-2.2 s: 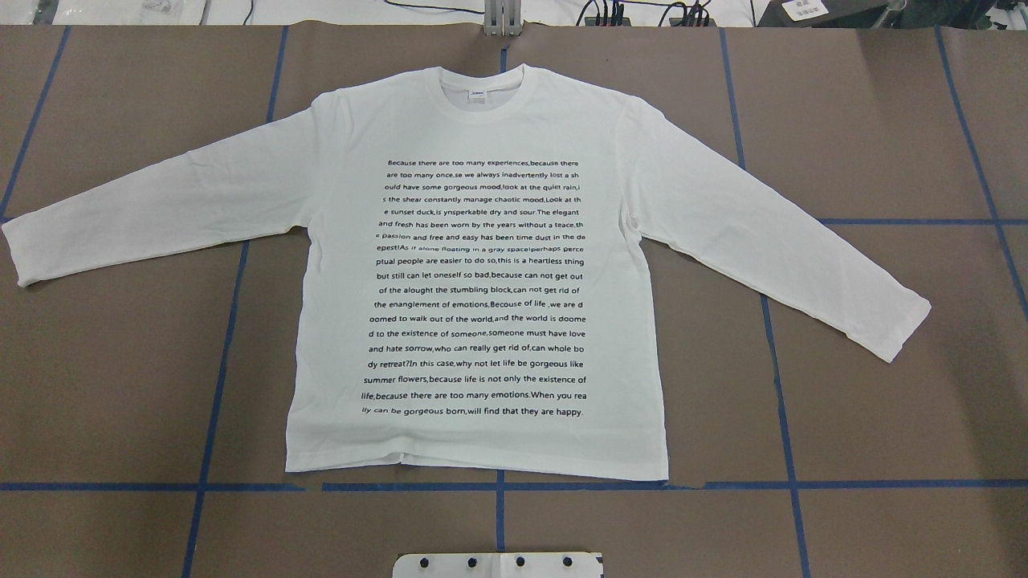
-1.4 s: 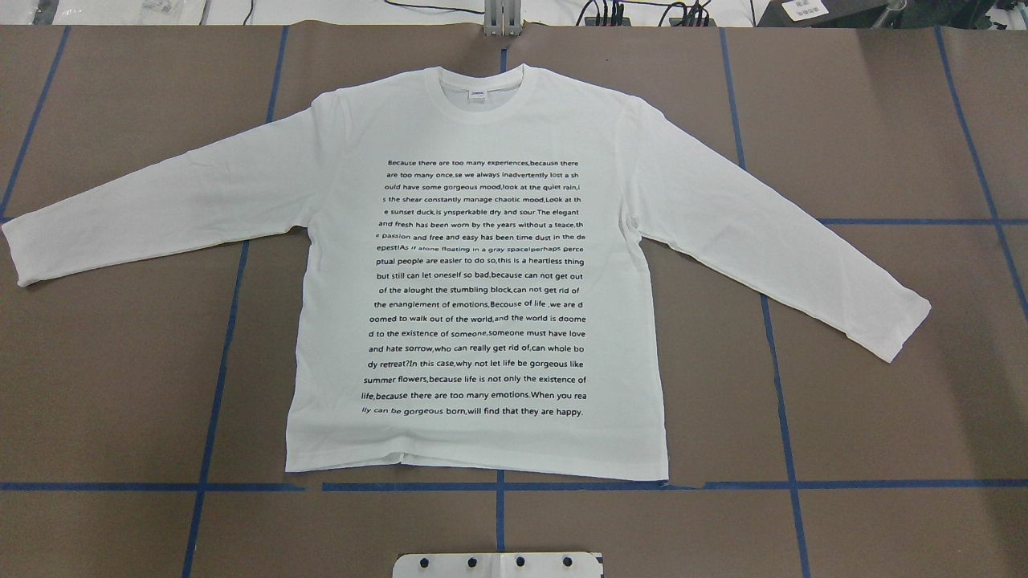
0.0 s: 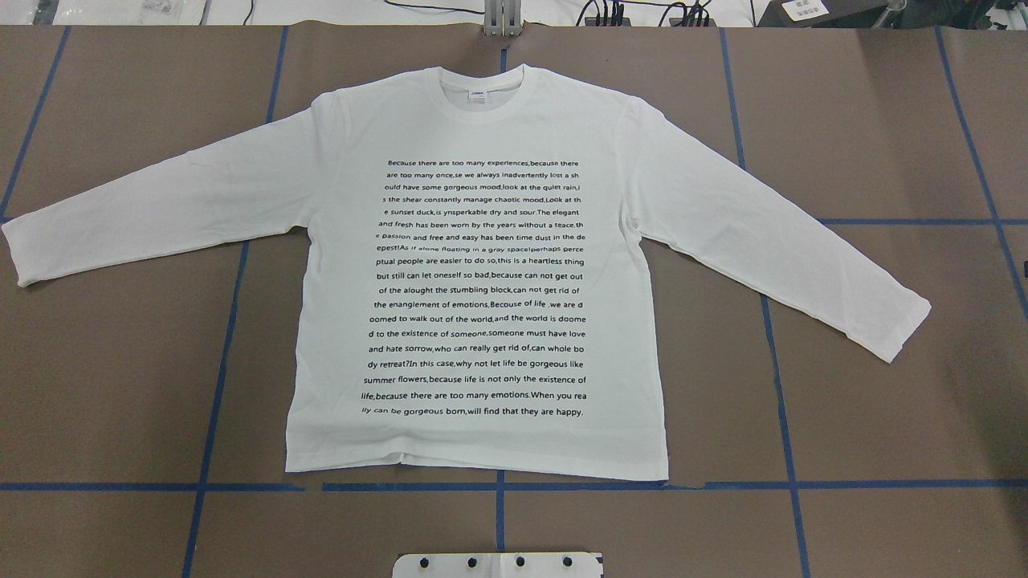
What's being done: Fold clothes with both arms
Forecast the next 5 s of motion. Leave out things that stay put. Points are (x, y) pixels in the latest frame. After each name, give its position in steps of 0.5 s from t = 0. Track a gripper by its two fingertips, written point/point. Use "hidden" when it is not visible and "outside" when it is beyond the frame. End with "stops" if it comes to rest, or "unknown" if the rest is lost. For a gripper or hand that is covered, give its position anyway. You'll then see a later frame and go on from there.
white printed long-sleeve shirt: (477, 263) (477, 263) (477, 263) (477, 263) (477, 263) (477, 263) (477, 263) (474, 262) (463, 260) (454, 262) (451, 265)
robot's right gripper: outside (947, 291)/(1000, 293) (915, 308)/(963, 307) (905, 310)/(946, 308) (897, 308)/(930, 306) (902, 305)/(914, 305) (903, 292)/(904, 292) (845, 224)/(846, 224) (703, 135)/(704, 135) (535, 70)/(536, 70) (433, 118)/(434, 119)

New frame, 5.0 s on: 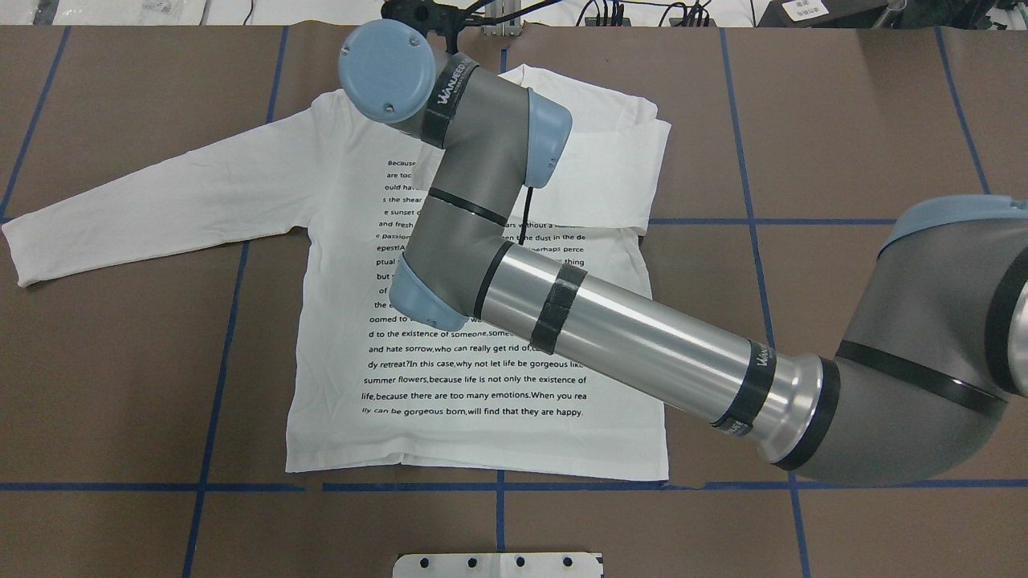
robot's left gripper: outside outside outside outside outside outside outside outside/(8, 283) outside/(29, 285) (8, 255)/(36, 287) (14, 265)/(37, 293)
robot's right gripper: (433, 119)/(433, 119) (391, 126)/(392, 126) (366, 119)/(377, 121) (327, 104)/(386, 118) (408, 68)/(475, 83) (640, 57)/(712, 60) (829, 125)/(896, 116) (868, 155)/(930, 145) stops

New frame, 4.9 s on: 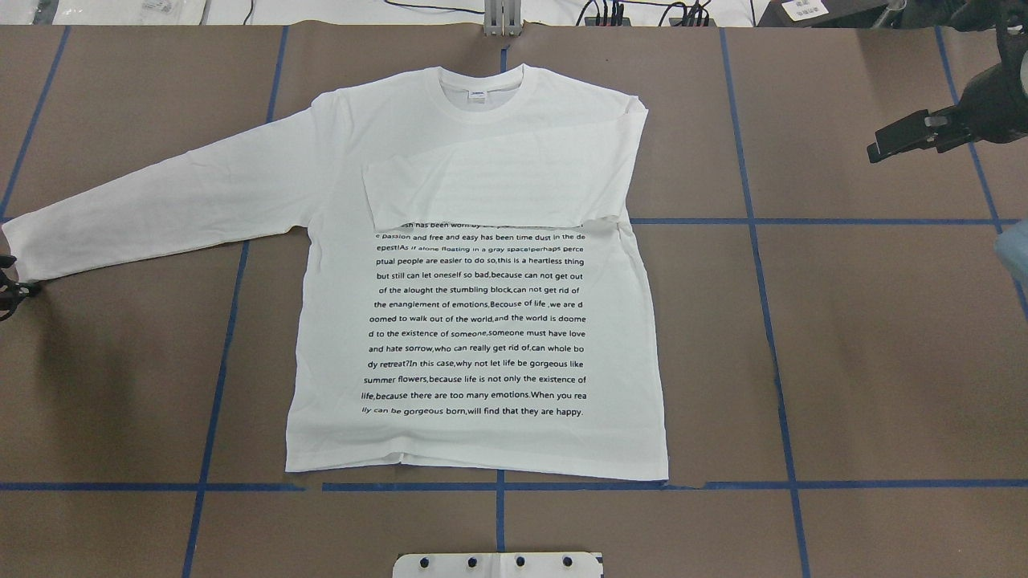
white printed long-sleeve shirt: (450, 265) (450, 265) (450, 265) (453, 265) (456, 266) (460, 267) (468, 271) (475, 275) stops
robot's left gripper: (12, 263)/(38, 294) (24, 272)/(37, 288) (37, 278)/(38, 279) (47, 240)/(47, 241) (103, 161)/(104, 162) (222, 87)/(223, 88) (427, 98)/(428, 97) (537, 174)/(538, 174) (558, 215)/(566, 215) (529, 207)/(571, 213) (389, 145)/(438, 167)
robot's right gripper: (870, 156)/(933, 146) (870, 155)/(932, 146) (869, 155)/(932, 146) (868, 154)/(930, 145) (869, 155)/(931, 146) (869, 156)/(932, 147) (869, 156)/(932, 147) (869, 156)/(931, 148) (868, 156)/(931, 148) (824, 150)/(887, 146) (674, 151)/(737, 152)

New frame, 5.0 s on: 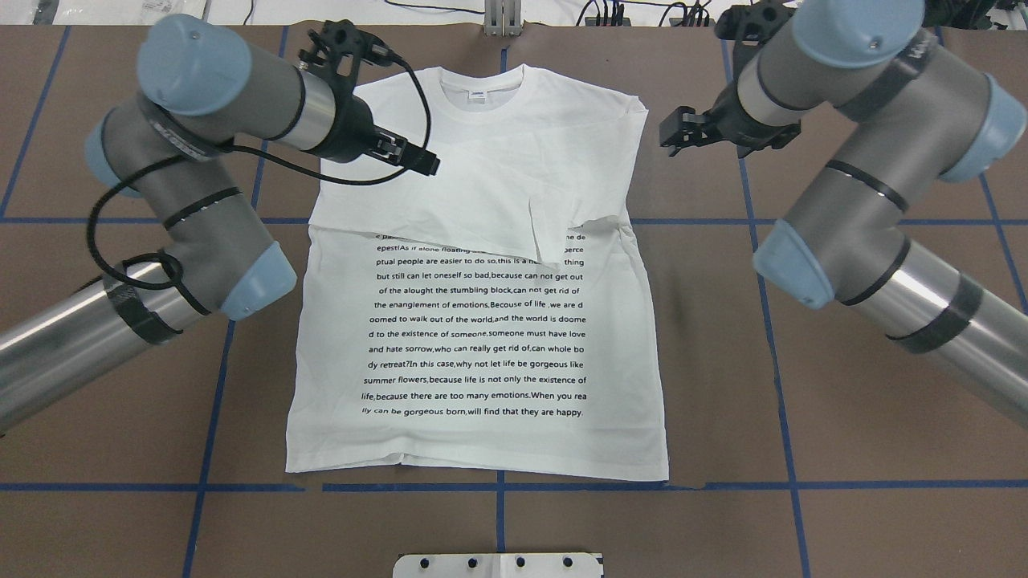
robot's left gripper: (388, 144)/(436, 166) (278, 95)/(319, 126) (267, 95)/(308, 126) (266, 96)/(307, 127) (267, 95)/(308, 127) (268, 96)/(309, 127) (274, 102)/(317, 130) (291, 190)/(339, 210) (272, 327)/(328, 339) (278, 425)/(336, 431) (273, 437)/(331, 441)
robot's right gripper: (672, 151)/(736, 152) (566, 171)/(626, 172) (530, 220)/(588, 217) (527, 243)/(582, 234) (543, 252)/(596, 239) (600, 244)/(654, 224) (659, 239)/(719, 216) (659, 269)/(730, 263) (665, 363)/(732, 371) (655, 404)/(721, 415) (654, 406)/(720, 416)

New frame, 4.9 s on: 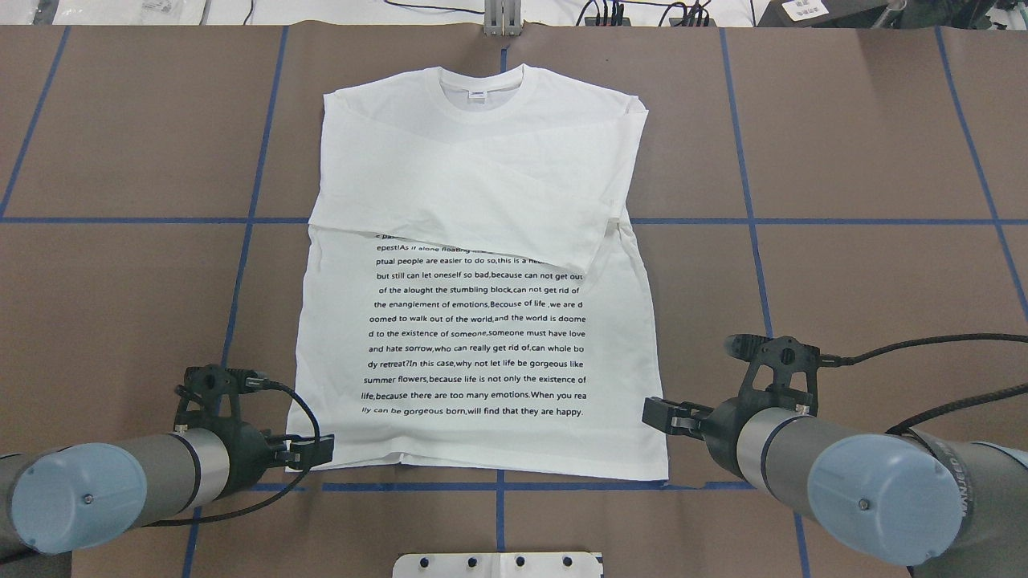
robot's left gripper: (274, 436)/(333, 441) (273, 441)/(325, 444) (297, 449)/(311, 450) (296, 453)/(308, 454) (303, 453)/(304, 453) (321, 451)/(322, 451) (334, 449)/(335, 449) stops
robot's right gripper: (654, 406)/(720, 416) (654, 406)/(720, 417) (654, 407)/(720, 417) (653, 408)/(720, 418) (653, 413)/(719, 423) (644, 437)/(706, 447) (651, 454)/(684, 459) (651, 465)/(678, 468) (654, 465)/(671, 467) (657, 460)/(674, 462) (650, 455)/(667, 457)

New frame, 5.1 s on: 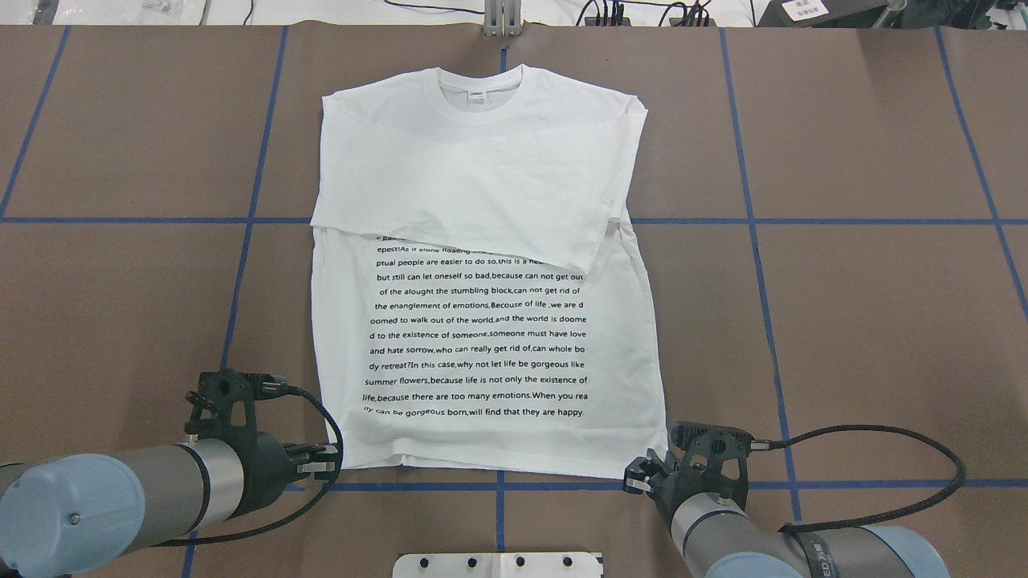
white printed long-sleeve shirt: (483, 276) (483, 278) (483, 278) (483, 278) (484, 279) (488, 287) (501, 323) (501, 312) (500, 244) (497, 232) (495, 226)
robot's left gripper: (336, 450)/(337, 450) (337, 452)/(338, 452) (338, 453)/(339, 453) (338, 453)/(339, 453) (338, 454)/(339, 454) (340, 455)/(341, 455) (306, 478)/(307, 478) (285, 361)/(286, 361) (280, 208)/(281, 208) (299, 125)/(300, 126) (332, 121)/(333, 121)
robot's right gripper: (649, 455)/(665, 457) (653, 451)/(670, 453) (648, 452)/(684, 455) (646, 457)/(684, 460) (653, 458)/(664, 459) (660, 449)/(662, 450) (736, 450)/(739, 451) (740, 361)/(743, 362) (727, 199)/(729, 199) (681, 97)/(684, 97) (639, 94)/(641, 94)

